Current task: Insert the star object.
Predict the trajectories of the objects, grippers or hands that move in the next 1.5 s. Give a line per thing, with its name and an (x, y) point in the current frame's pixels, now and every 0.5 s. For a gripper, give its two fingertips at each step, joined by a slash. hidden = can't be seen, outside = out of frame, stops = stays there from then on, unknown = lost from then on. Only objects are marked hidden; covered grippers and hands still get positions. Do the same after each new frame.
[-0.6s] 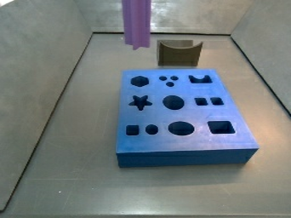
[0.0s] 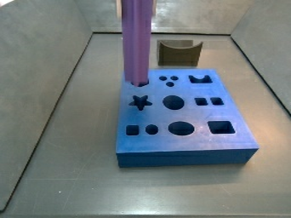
purple star-shaped peg: (137, 40) (137, 61) (139, 69) (140, 76)
robot gripper: (120, 17)/(153, 16) (121, 46)/(153, 43) (123, 57)/(155, 53) (125, 66)/(156, 61)

